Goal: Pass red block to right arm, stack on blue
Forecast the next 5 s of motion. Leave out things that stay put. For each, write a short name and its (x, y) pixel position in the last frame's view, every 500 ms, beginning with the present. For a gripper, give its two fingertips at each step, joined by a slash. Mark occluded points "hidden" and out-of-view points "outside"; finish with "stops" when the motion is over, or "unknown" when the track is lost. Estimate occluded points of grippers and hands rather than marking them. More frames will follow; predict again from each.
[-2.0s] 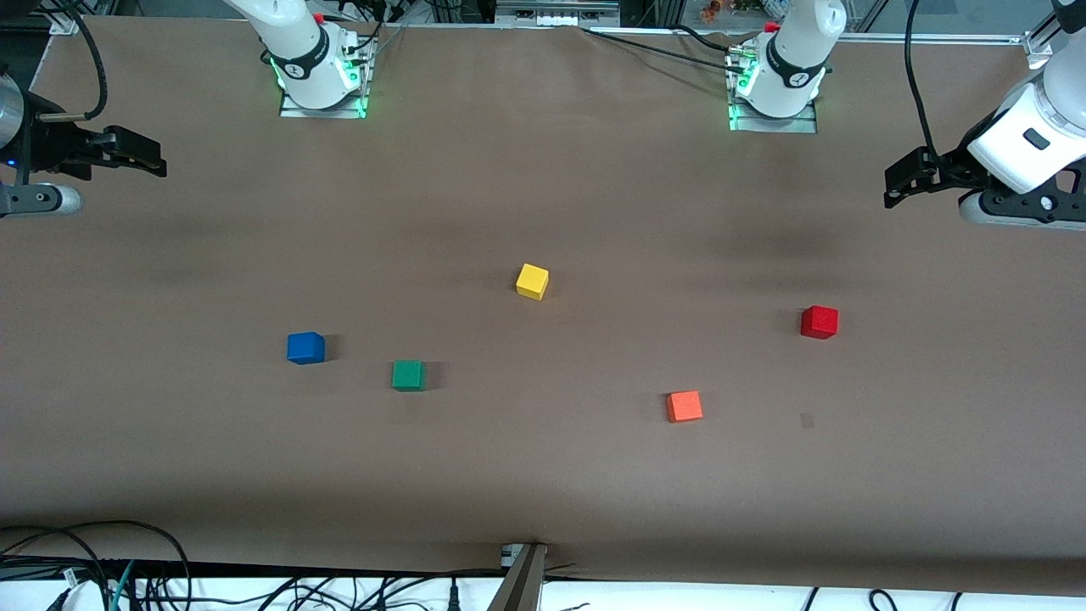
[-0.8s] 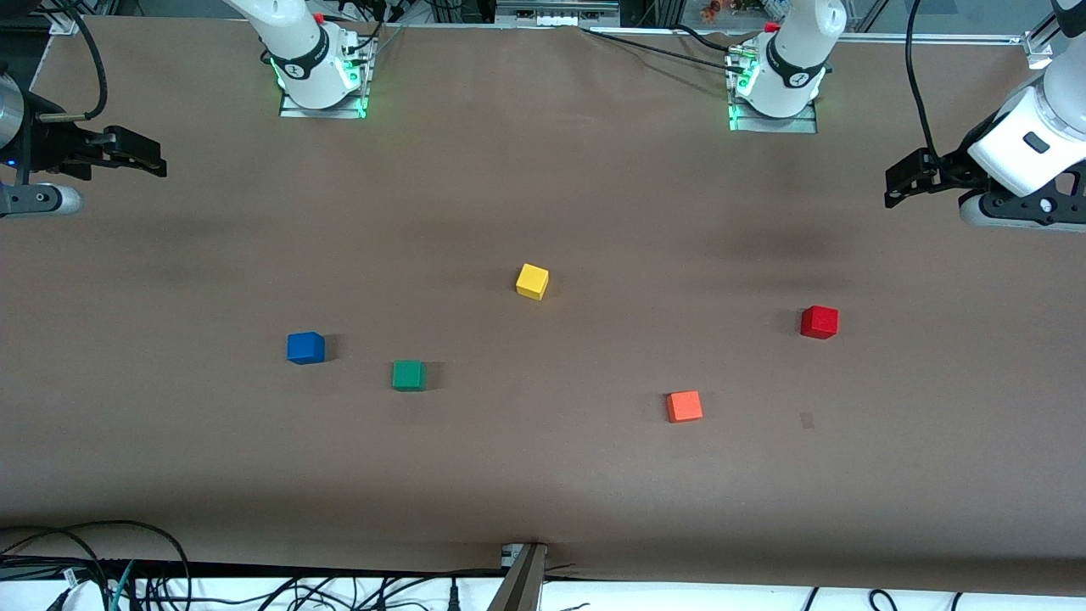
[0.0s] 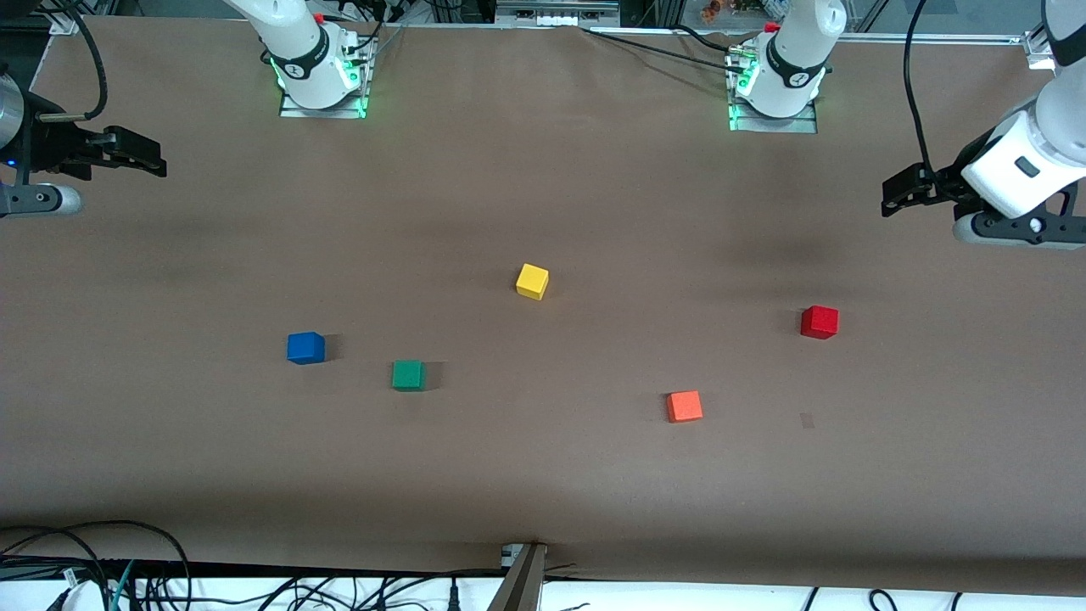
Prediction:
red block: (820, 322) (820, 322) (820, 322) (820, 322) (820, 322) (820, 322) (817, 339) (789, 350) (721, 347) (648, 342) (588, 330)
robot's left gripper: (884, 210)/(951, 214) (876, 236)/(937, 239) (855, 303)/(908, 306) (811, 326)/(857, 331) (797, 325)/(841, 334) (797, 314)/(831, 324) (808, 324)/(830, 341) (788, 336)/(803, 360) (706, 338)/(714, 366) (633, 333)/(637, 364) (546, 308)/(551, 341)
robot's right gripper: (93, 174)/(161, 170) (93, 174)/(161, 170) (93, 174)/(161, 171) (92, 177)/(161, 174) (93, 181)/(161, 178) (101, 187)/(168, 184) (105, 191)/(172, 188) (145, 207)/(205, 200) (209, 221)/(258, 211) (308, 252)/(331, 242) (373, 294)/(378, 284)

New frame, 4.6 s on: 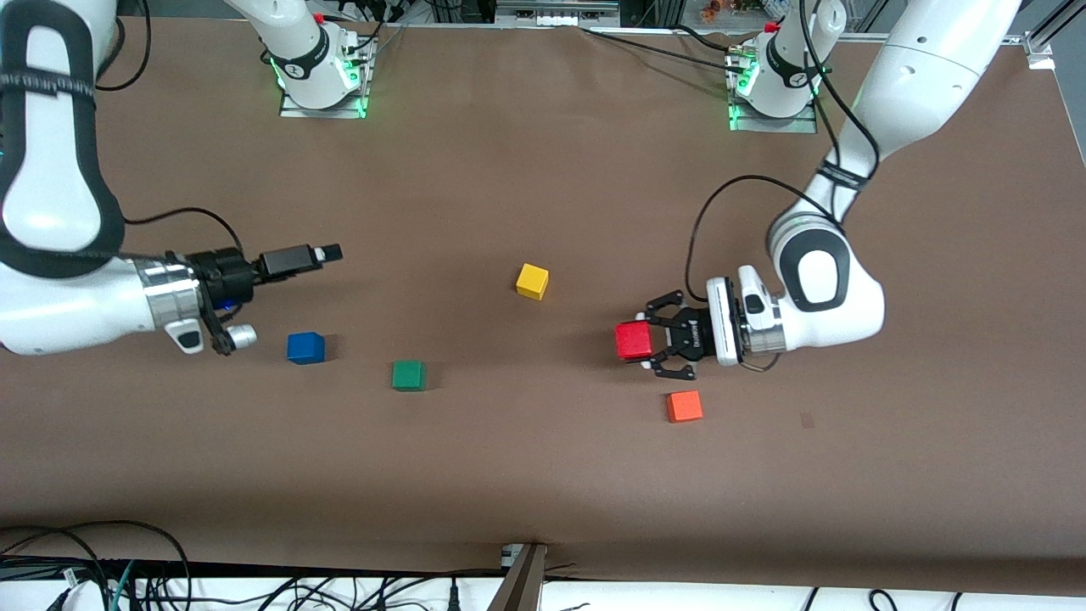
red block: (633, 341) (577, 327) (521, 313) (491, 305) (491, 305) (491, 306) (483, 313) (423, 341) (345, 357) (322, 345) (300, 324)
robot's left gripper: (620, 330)/(624, 362) (531, 305)/(538, 337) (484, 302)/(492, 334) (475, 297)/(483, 329) (476, 298)/(484, 331) (476, 299)/(484, 331) (485, 293)/(500, 346) (507, 312)/(526, 366) (585, 326)/(594, 383) (675, 299)/(670, 355) (760, 254)/(757, 307)
robot's right gripper: (322, 261)/(341, 251) (389, 301)/(393, 291) (432, 321)/(436, 312) (459, 322)/(467, 312) (479, 317)/(490, 306) (492, 314)/(500, 307) (489, 317)/(497, 310) (416, 353)/(432, 345) (331, 367)/(359, 360) (306, 356)/(336, 352) (283, 331)/(312, 328)

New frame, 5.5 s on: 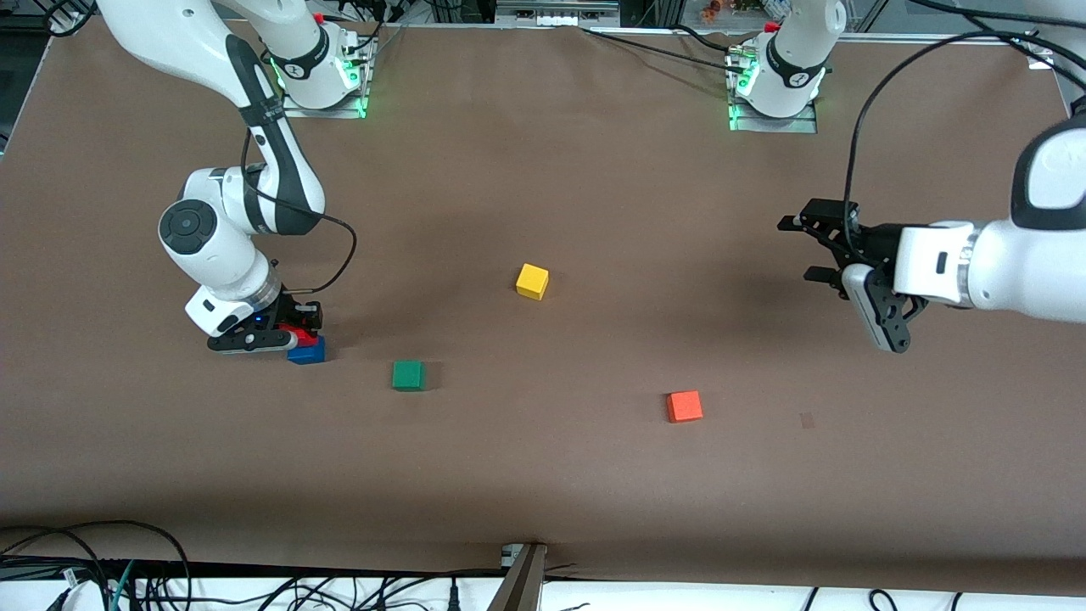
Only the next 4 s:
robot's left gripper: (783, 224)/(807, 270) (785, 224)/(840, 253) (774, 235)/(836, 251) (799, 205)/(865, 215) (845, 206)/(913, 212) (867, 210)/(935, 216) stops
robot's right gripper: (282, 336)/(311, 335) (279, 340)/(308, 338) (275, 342)/(304, 339) (256, 353)/(306, 348) (230, 338)/(285, 332) (172, 291)/(234, 286) (98, 216)/(169, 210) (67, 172)/(140, 169) (74, 178)/(145, 175)

